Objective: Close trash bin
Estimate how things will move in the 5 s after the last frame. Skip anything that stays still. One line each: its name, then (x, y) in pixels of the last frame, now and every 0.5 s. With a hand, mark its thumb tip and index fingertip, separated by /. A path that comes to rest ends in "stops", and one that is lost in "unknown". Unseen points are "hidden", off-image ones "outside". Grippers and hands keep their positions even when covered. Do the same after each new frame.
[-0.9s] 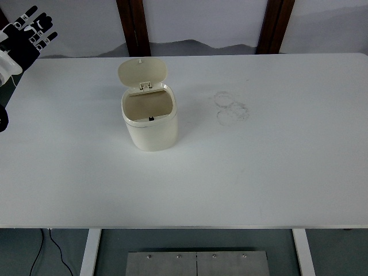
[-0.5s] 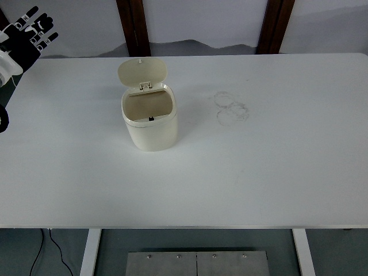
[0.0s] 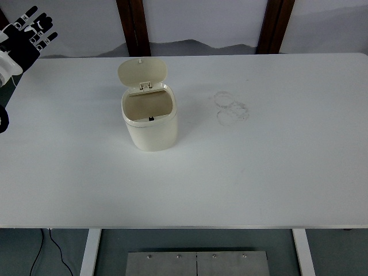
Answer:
cream trash bin lid: (143, 72) (143, 72) (143, 72) (143, 72) (143, 72) (143, 72) (143, 72) (143, 76) (146, 85) (148, 96) (149, 102)
black and white robot hand: (50, 19)/(36, 7) (51, 20)/(36, 8) (51, 7)/(35, 0) (78, 6)/(70, 0) (126, 14)/(123, 1) (137, 38)/(130, 13) (141, 42)/(134, 18) (149, 65)/(139, 42) (164, 78)/(156, 54) (166, 88)/(158, 63) (164, 93)/(156, 68)

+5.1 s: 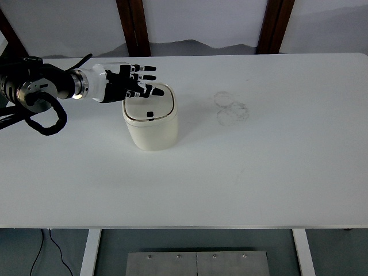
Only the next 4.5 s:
black and white robot hand: (163, 94)/(155, 69) (163, 94)/(155, 69) (160, 97)/(152, 73) (159, 93)/(151, 68) (159, 76)/(151, 50) (154, 52)/(145, 25) outside outside (62, 7)/(50, 3) (56, 17)/(43, 9)

